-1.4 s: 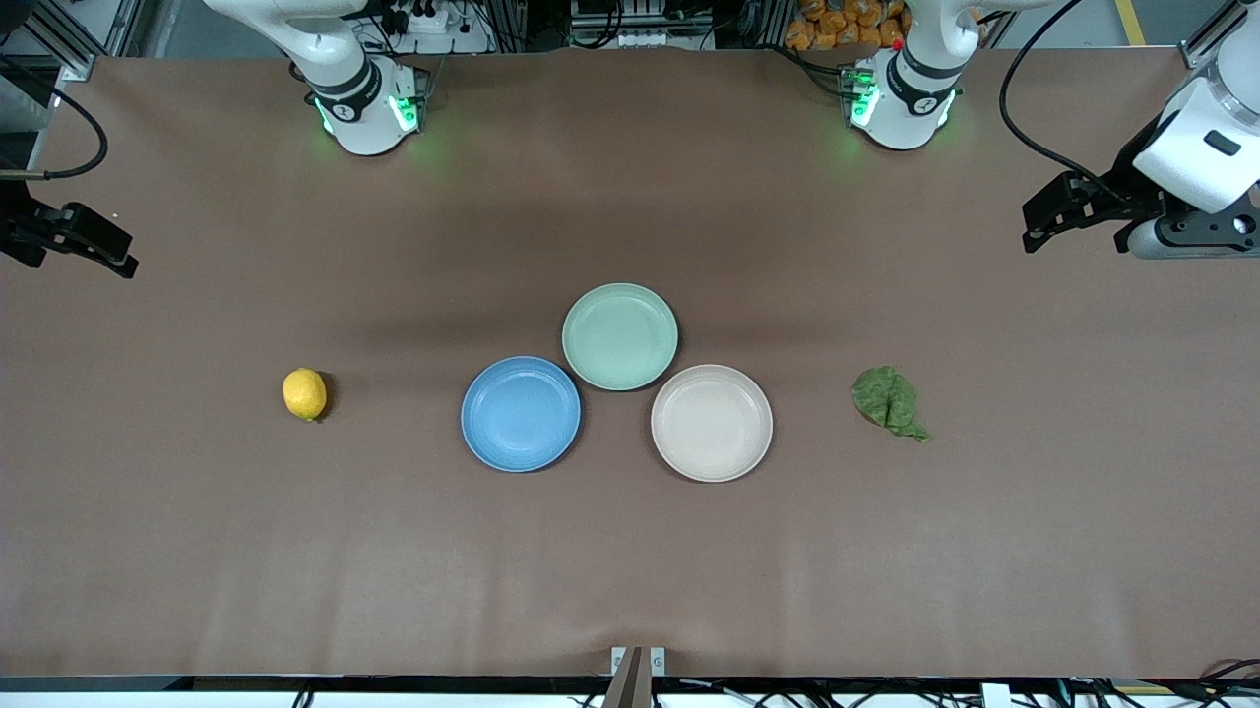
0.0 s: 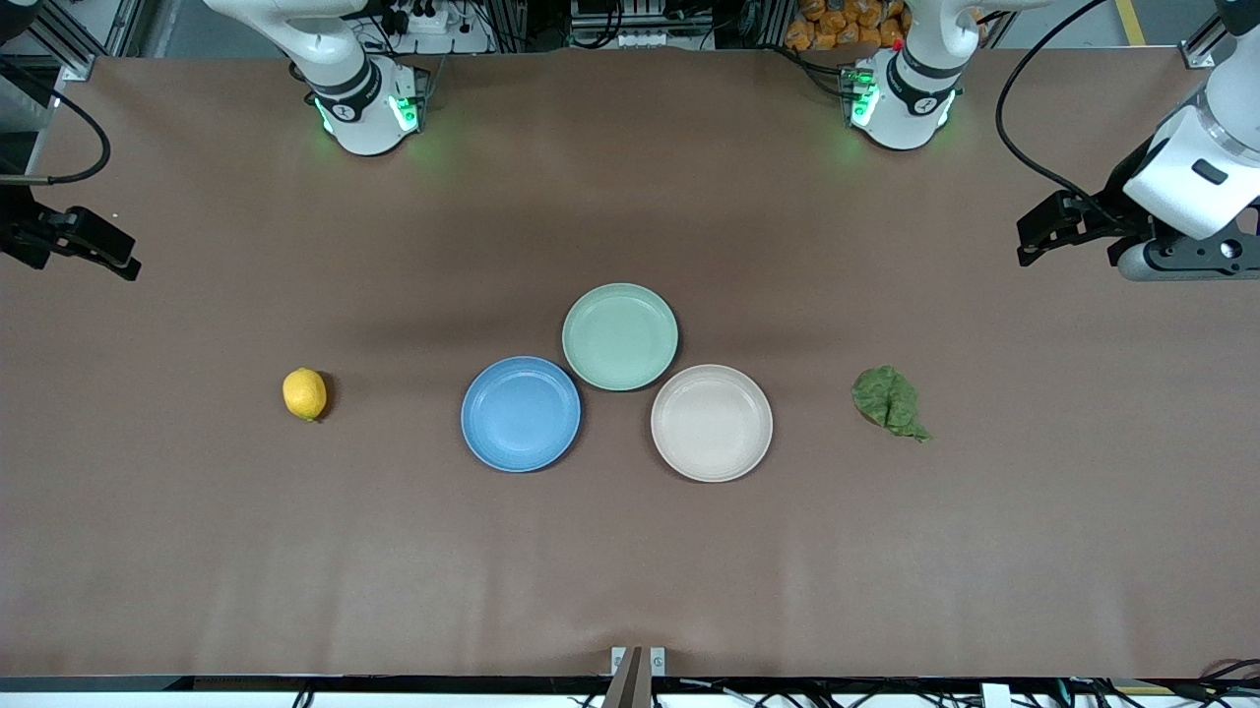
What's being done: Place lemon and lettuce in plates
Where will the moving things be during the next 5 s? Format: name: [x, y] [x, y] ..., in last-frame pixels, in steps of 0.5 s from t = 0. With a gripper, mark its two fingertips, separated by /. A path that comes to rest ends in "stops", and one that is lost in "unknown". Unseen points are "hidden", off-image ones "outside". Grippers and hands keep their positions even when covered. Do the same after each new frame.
robot's left gripper: [1024, 260]/[1106, 259] [1015, 273]/[1095, 272] [993, 313]/[1068, 312] [952, 365]/[1020, 365] [914, 407]/[974, 406] [888, 423]/[943, 422] [878, 414]/[930, 413] [868, 411]/[919, 411] [866, 411]/[914, 411] [881, 417]/[893, 417] [891, 435]/[892, 435]
robot's right gripper: [51, 263]/[135, 273] [73, 279]/[154, 288] [78, 282]/[157, 291] [110, 303]/[185, 312] [140, 317]/[211, 326] [178, 344]/[240, 351] [203, 372]/[261, 370] [234, 386]/[288, 380] [258, 394]/[310, 386] [272, 397]/[323, 389] [280, 396]/[330, 386]

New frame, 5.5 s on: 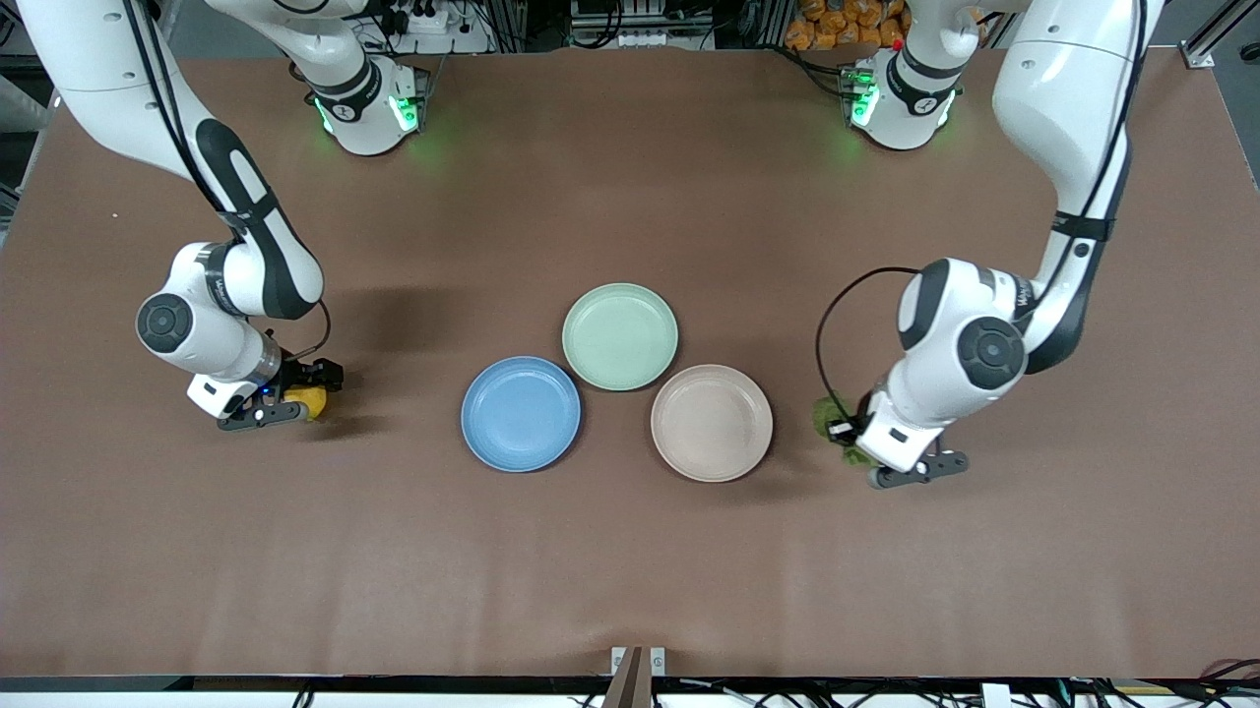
yellow lemon: [305, 397] [307, 397] [305, 399] [305, 403] [362, 406] [418, 409] [474, 409] [508, 410] stops
green lettuce leaf: [848, 429] [782, 416] [735, 402] [711, 407] stops
robot's left gripper: [844, 440]/[845, 439] [774, 426]/[776, 426] [721, 412]/[726, 411] [701, 415]/[743, 413] [793, 462]/[844, 448] [867, 456]/[919, 436] [882, 376]/[937, 362] [933, 345]/[991, 330] [974, 353]/[1038, 341] [1020, 328]/[1092, 320] [1035, 282]/[1115, 280]
robot's right gripper: [288, 394]/[336, 385] [298, 393]/[329, 387] [296, 394]/[327, 388] [297, 398]/[329, 391] [334, 404]/[368, 399] [407, 404]/[440, 398] [466, 402]/[500, 399] [497, 406]/[530, 402] [500, 410]/[534, 406] [488, 415]/[539, 409] [461, 415]/[516, 411]

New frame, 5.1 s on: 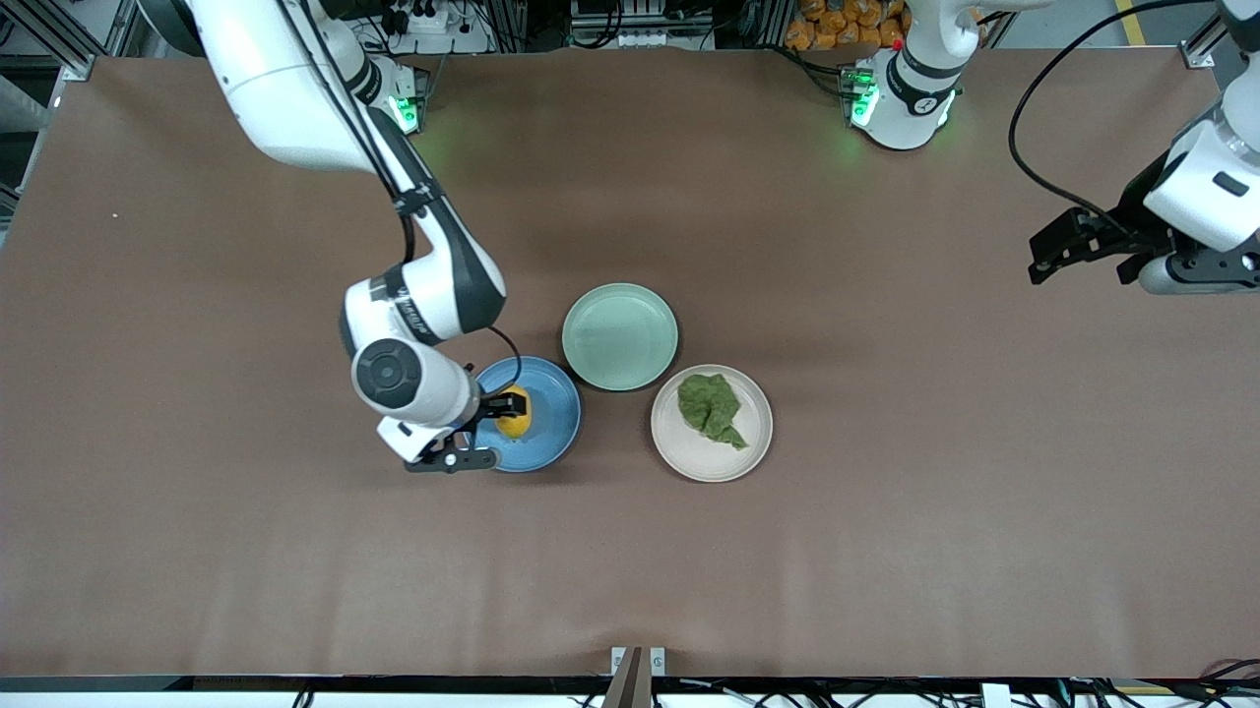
robot's left gripper: [1035, 277]/[1116, 276] [1038, 253]/[1123, 254] stops
robot's right gripper: [456, 414]/[510, 411] [374, 411]/[433, 406] [293, 398]/[354, 397] [220, 371]/[289, 370] [146, 337]/[219, 338] [136, 308]/[208, 309] [124, 287]/[195, 290] [150, 284]/[219, 285] [115, 287]/[190, 289] [35, 262]/[125, 268] [24, 253]/[113, 259]

